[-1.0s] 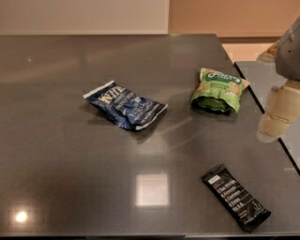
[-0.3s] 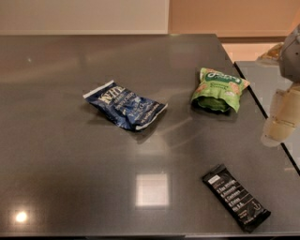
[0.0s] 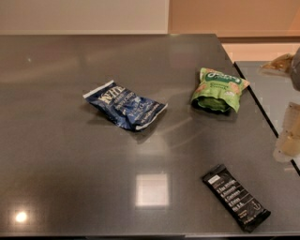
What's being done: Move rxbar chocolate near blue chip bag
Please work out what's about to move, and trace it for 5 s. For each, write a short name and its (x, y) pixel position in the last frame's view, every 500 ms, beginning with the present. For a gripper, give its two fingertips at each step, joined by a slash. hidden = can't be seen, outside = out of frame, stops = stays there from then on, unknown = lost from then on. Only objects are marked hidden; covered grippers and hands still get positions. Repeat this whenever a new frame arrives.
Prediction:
black RXBAR chocolate bar: (236, 198) (236, 198) (236, 198) (236, 198) (236, 198) (236, 199) (237, 201) (237, 203) (238, 203) (224, 180) (210, 156)
robot gripper: (260, 70)/(280, 160) (254, 86)/(287, 182) (242, 116)/(290, 220) (228, 143)/(280, 238) (219, 155)/(274, 238) (214, 163)/(266, 238) (214, 171)/(257, 235) (215, 180)/(249, 231) (216, 182)/(246, 229) (203, 160)/(230, 203) (190, 137)/(213, 177)

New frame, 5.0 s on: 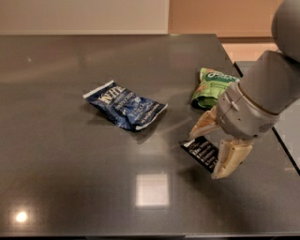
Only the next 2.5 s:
black RXBAR chocolate bar: (210, 156) (188, 140) (171, 133) (162, 130) (163, 133) (164, 137)
robot gripper: (190, 137)/(213, 177) (171, 123)/(189, 160) (156, 116)/(170, 150) (146, 110)/(160, 146) (142, 100)/(162, 150) (139, 90)/(164, 154)

